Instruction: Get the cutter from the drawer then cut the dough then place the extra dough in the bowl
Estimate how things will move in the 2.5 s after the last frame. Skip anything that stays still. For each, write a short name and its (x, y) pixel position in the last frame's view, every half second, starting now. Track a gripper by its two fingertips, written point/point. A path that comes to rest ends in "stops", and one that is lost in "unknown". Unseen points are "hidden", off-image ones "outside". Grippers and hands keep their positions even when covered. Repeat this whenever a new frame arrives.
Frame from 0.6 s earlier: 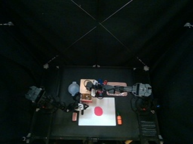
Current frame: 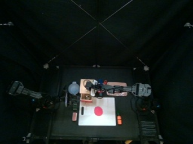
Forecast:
left gripper: (80, 98)/(80, 97) (79, 93)/(79, 92) (79, 93)/(79, 92) (80, 97)/(80, 96) stops
right gripper: (87, 90)/(87, 89) (87, 96)/(87, 95) (87, 99)/(87, 95) stops

